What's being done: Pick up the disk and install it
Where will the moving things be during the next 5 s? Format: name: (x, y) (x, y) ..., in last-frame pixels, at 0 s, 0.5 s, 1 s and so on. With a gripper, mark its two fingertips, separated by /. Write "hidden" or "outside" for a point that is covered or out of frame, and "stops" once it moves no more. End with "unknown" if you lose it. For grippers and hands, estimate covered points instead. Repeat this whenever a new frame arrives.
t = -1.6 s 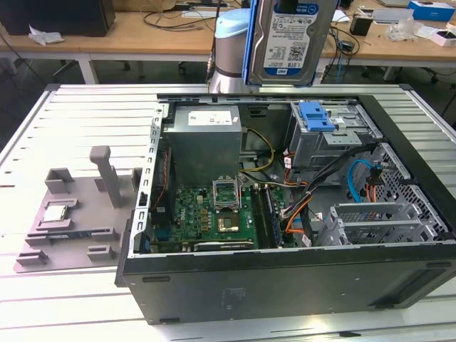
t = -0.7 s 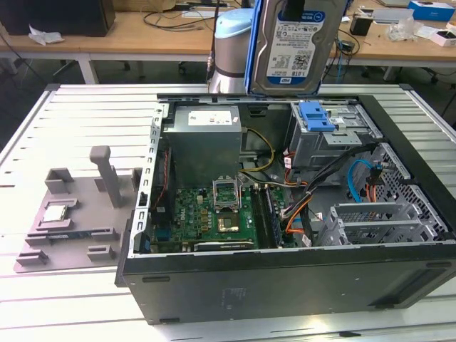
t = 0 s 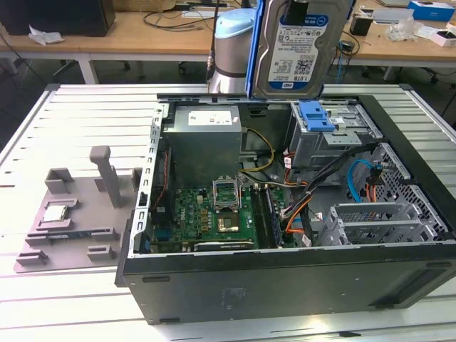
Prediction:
hard disk in blue caddy: (299, 41) (301, 44) (303, 47) (305, 49) (307, 52) (308, 55) (310, 58) (312, 61) (314, 64) (317, 68) (319, 72)
black two-finger gripper: (295, 25)/(293, 18) (297, 28)/(295, 20) (299, 31)/(297, 23) (301, 35)/(299, 27) (303, 38)/(301, 30) (305, 42)/(302, 33) (307, 45)/(304, 36) (309, 48)/(306, 39) (311, 52)/(308, 42) (314, 57)/(311, 47) (317, 62)/(314, 52)

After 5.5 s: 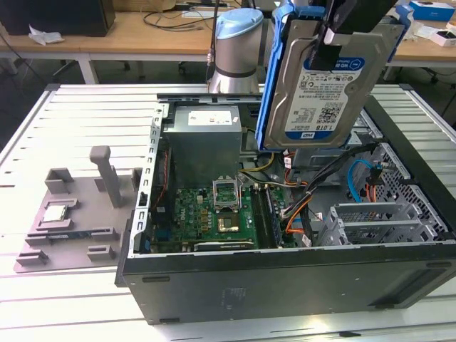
hard disk in blue caddy: (323, 78) (325, 81) (327, 85) (330, 89) (332, 93) (335, 97) (339, 103) (344, 108) (353, 111) (373, 111) (383, 112)
black two-finger gripper: (321, 69)/(318, 58) (324, 73)/(320, 62) (327, 77)/(322, 66) (329, 82)/(325, 71) (333, 87)/(328, 76) (336, 92)/(331, 81) (340, 99)/(335, 87) (346, 105)/(341, 93) (356, 108)/(350, 96) (377, 108)/(370, 96) (388, 109)/(381, 97)

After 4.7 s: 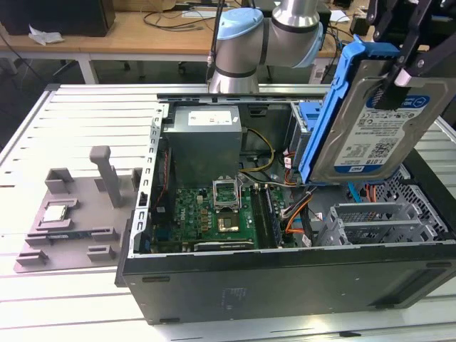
hard disk in blue caddy: (380, 111) (385, 113) (389, 114) (393, 116) (397, 117) (401, 120) (405, 123) (409, 127) (413, 135) (416, 142) (416, 144)
black two-finger gripper: (385, 108)/(378, 96) (390, 110)/(383, 98) (395, 112)/(388, 99) (400, 113)/(392, 101) (405, 115)/(397, 103) (410, 118)/(402, 106) (414, 122)/(406, 110) (418, 126)/(410, 114) (423, 134)/(415, 121) (426, 141)/(418, 129) (427, 143)/(419, 131)

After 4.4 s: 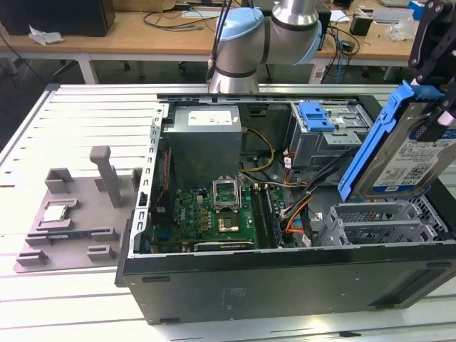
hard disk in blue caddy: (415, 141) (416, 143) (417, 146) (418, 148) (418, 151) (415, 157) (410, 163) (405, 170) (401, 176) (397, 181) (394, 185)
black two-finger gripper: (426, 140)/(418, 128) (427, 143)/(419, 131) (428, 145)/(420, 133) (429, 148)/(421, 136) (430, 151)/(422, 139) (425, 158)/(417, 146) (420, 165)/(412, 152) (415, 172)/(408, 160) (409, 178)/(402, 166) (405, 184)/(398, 173) (401, 188)/(395, 177)

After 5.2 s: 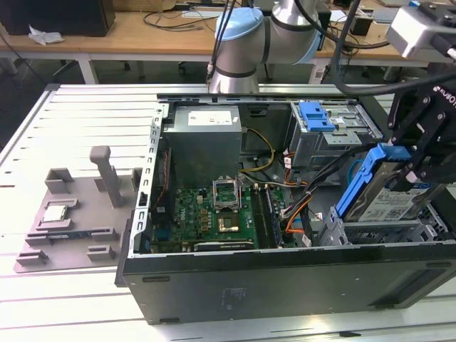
hard disk in blue caddy: (393, 187) (385, 198) (377, 209) (369, 221) (366, 225) stops
black two-finger gripper: (400, 190)/(393, 179) (398, 192)/(390, 178) (396, 194)/(386, 178) (394, 196)/(383, 178) (392, 193)/(385, 181) (391, 189)/(389, 186) (391, 188)/(390, 185) (395, 179)/(394, 177) (397, 176)/(396, 174) (396, 173)/(394, 171) (393, 170)/(392, 168)

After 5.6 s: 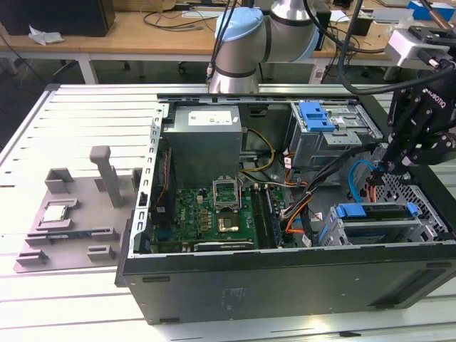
black power connector with orange wires: (373, 180) (373, 180) (373, 180) (372, 178) (373, 178) (374, 180) (390, 197) (389, 200) (388, 202) stops
black two-finger gripper: (396, 175)/(385, 160) (394, 173)/(382, 158) (390, 173)/(379, 158) (388, 172)/(383, 165) (388, 174)/(386, 171) (391, 179)/(390, 176) (399, 202)/(397, 199) (397, 205)/(395, 203) (395, 207)/(394, 204) stops

